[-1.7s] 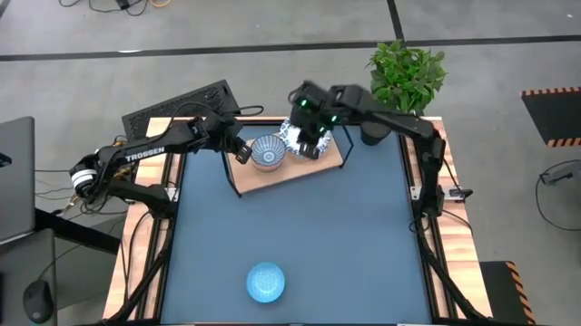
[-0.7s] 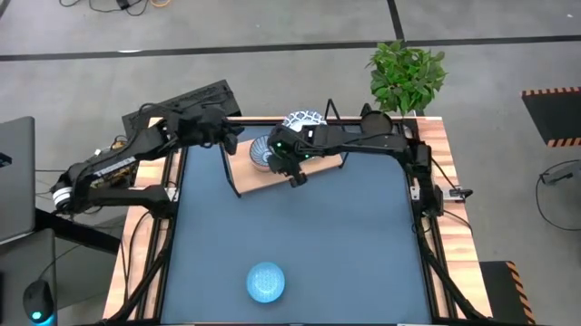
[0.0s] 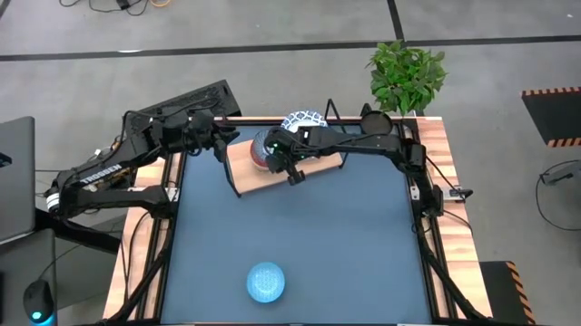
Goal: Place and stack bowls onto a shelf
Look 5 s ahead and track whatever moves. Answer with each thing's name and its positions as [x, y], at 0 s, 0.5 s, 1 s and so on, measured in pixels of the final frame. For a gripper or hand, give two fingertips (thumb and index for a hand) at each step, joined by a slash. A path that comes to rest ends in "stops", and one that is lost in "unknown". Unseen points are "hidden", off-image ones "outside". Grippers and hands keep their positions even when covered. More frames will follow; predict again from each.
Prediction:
blue and white striped bowl: [268, 145] [260, 140] [254, 137] [256, 139] [257, 137] [257, 138] [258, 139] [258, 139] [257, 139] [259, 142] [262, 145]
robot's right gripper: [276, 162]/[275, 161] [273, 160]/[272, 159] [263, 155]/[262, 154] [263, 154]/[262, 153] [263, 153]/[263, 152] [264, 156]/[264, 155] [265, 155]/[264, 155] [266, 156]/[266, 156] [264, 157]/[264, 156] [274, 157]/[274, 156] [271, 164]/[270, 163]

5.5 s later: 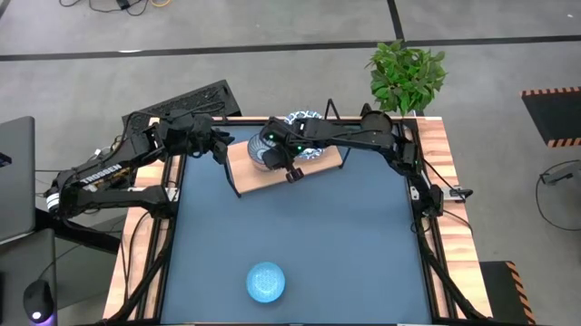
light blue bowl: [265, 282] [265, 282] [265, 282] [265, 282] [265, 282] [265, 282] [265, 282] [265, 282] [265, 282] [269, 281] [279, 266]
robot's left gripper: [229, 134]/[233, 137] [229, 134]/[233, 137] [229, 134]/[233, 137] [230, 140]/[233, 143] [226, 142]/[229, 146] stops
robot's right gripper: [272, 164]/[272, 163] [273, 164]/[271, 160] [275, 162]/[272, 153] [286, 193]/[283, 180] [263, 243]/[260, 229] [269, 258]/[267, 244] [263, 271]/[259, 258] [262, 267]/[258, 255] [263, 267]/[260, 257] [265, 266]/[263, 260] [267, 262]/[267, 260]

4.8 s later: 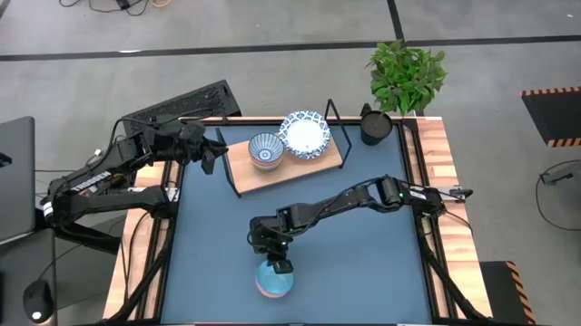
light blue bowl: [274, 278] [284, 252] [279, 169] [283, 125] [270, 137] [269, 141] [269, 144] stops
robot's right gripper: [268, 267]/[267, 265] [275, 240]/[275, 238] [279, 154]/[279, 152] [285, 106]/[285, 105] [270, 123]/[271, 122] [270, 126]/[270, 125] [269, 131]/[269, 130] [269, 134]/[269, 127] [280, 122]/[280, 113] [267, 125]/[268, 117] [264, 132]/[264, 126]

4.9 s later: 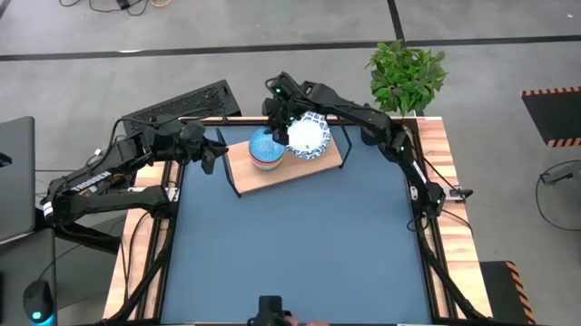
human hand: [295, 324]/[285, 317] [283, 324]/[277, 320] outside outside outside outside outside outside outside outside outside
robot's left gripper: [225, 145]/[228, 148] [225, 145]/[228, 148] [225, 145]/[228, 148] [225, 145]/[228, 148] [225, 146]/[228, 149] [203, 133]/[205, 137] [183, 134]/[185, 138] [184, 149]/[184, 155] [176, 161]/[175, 166] [201, 171]/[198, 177] [214, 188]/[210, 193]
robot's right gripper: [264, 133]/[265, 126] [256, 123]/[257, 116] [245, 121]/[247, 115] [248, 129]/[250, 124] [249, 126]/[251, 120] [296, 105]/[298, 98] [368, 117]/[368, 108] [372, 147]/[371, 139] [377, 175]/[375, 167] [389, 183]/[386, 177] [379, 192]/[376, 186]

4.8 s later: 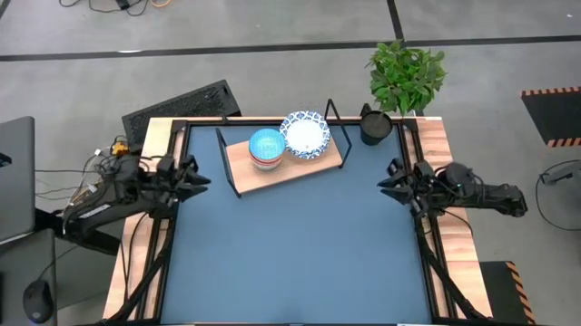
human hand: outside outside outside outside outside [180, 321]/[189, 309] outside [11, 305]/[27, 287] [24, 296]/[37, 283] stops
robot's left gripper: [209, 181]/[206, 187] [221, 200]/[218, 205] [224, 204]/[221, 209] [226, 206]/[224, 211] [226, 205]/[224, 211] [226, 205]/[224, 211] [226, 205]/[224, 210] [228, 202]/[226, 206] stops
robot's right gripper: [381, 189]/[378, 184] [379, 198]/[376, 192] [372, 208]/[369, 203] [369, 213]/[366, 208] stops

